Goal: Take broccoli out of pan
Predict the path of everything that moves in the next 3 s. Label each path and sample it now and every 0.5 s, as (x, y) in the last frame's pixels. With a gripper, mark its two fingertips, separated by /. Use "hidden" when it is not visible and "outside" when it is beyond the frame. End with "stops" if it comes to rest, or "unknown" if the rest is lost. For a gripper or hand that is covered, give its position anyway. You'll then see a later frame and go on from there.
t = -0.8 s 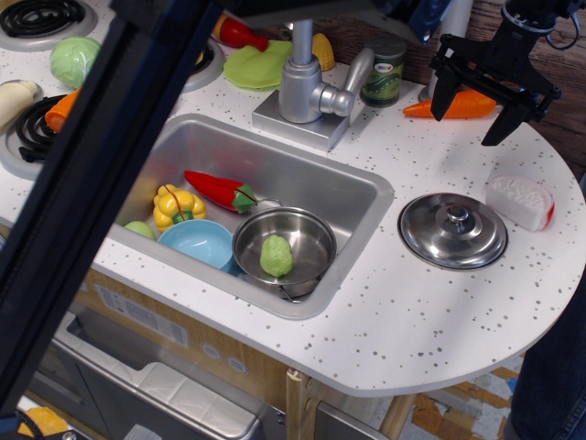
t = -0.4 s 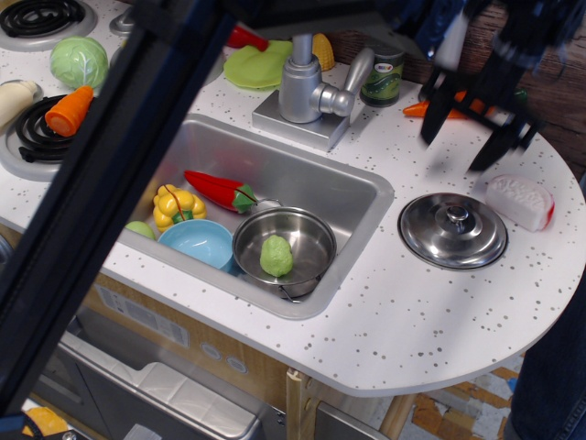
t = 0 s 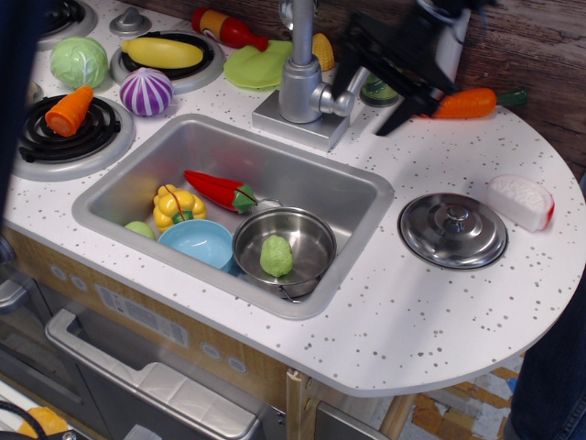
green toy broccoli: (277, 256) (277, 256) (277, 256) (277, 256) (277, 245) (293, 227) (337, 207)
black robot gripper: (334, 99)/(380, 135) (310, 143)/(356, 175) (286, 188)/(332, 216) (262, 232)/(308, 257) (258, 235)/(301, 257) (272, 223)/(315, 244) (313, 203)/(361, 227)

